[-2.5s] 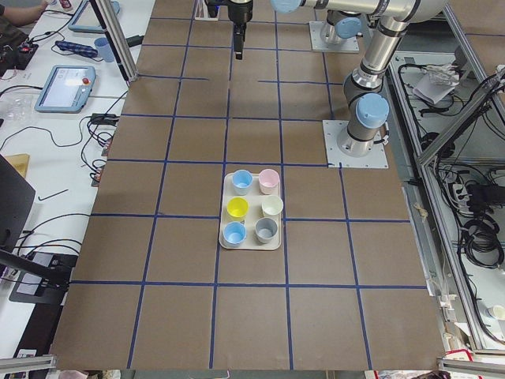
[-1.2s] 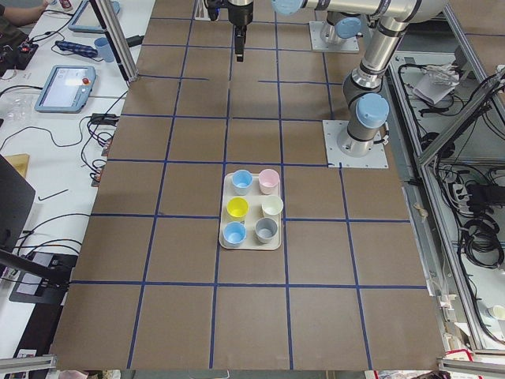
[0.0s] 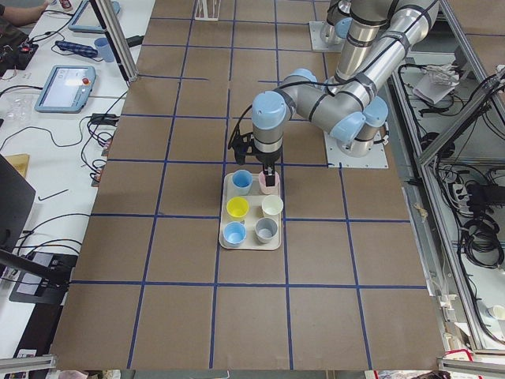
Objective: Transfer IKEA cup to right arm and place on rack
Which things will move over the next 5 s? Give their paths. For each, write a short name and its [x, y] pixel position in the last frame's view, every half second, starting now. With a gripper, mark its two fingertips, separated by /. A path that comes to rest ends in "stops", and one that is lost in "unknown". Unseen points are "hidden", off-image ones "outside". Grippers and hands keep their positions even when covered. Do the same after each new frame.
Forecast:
robot's left gripper: [268, 183]/[266, 160] [275, 213]/[275, 190] [277, 224]/[275, 201] [276, 228]/[273, 205] [275, 228]/[273, 207] [276, 227]/[273, 206] [277, 226]/[272, 205] [279, 226]/[274, 206] [280, 226]/[273, 206] [280, 224]/[274, 209] [277, 220]/[276, 215]

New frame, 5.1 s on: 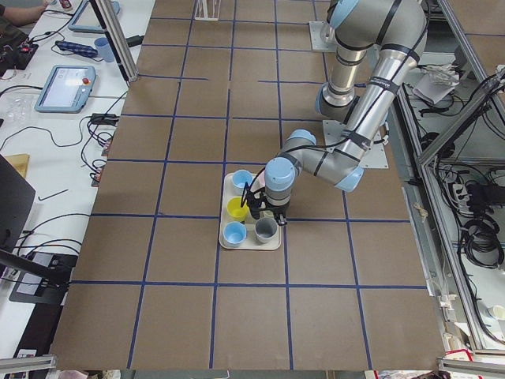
cream plastic cup: [272, 207] [271, 199] [270, 190] [267, 160] [263, 107] [246, 50] hidden hidden hidden hidden hidden
robot's left gripper: [276, 217]/[276, 217] [277, 215]/[277, 214] [279, 202]/[279, 202] [271, 169]/[271, 168] [262, 114]/[262, 114] [246, 62]/[246, 61] [238, 12]/[238, 11] outside outside outside outside

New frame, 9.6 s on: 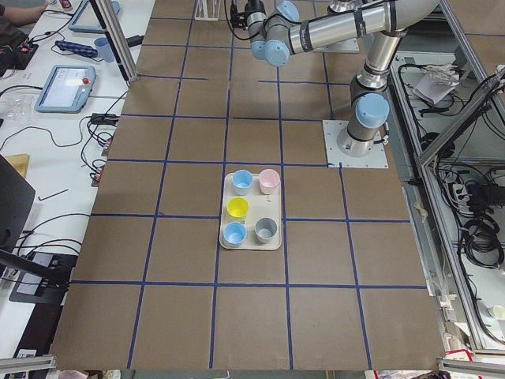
robot's left gripper: outside outside [244, 2]/outside [235, 14]/outside [231, 45]/[226, 22] [228, 77]/[224, 57] [227, 72]/[227, 58] [231, 67]/[231, 52] [235, 61]/[235, 45] stops

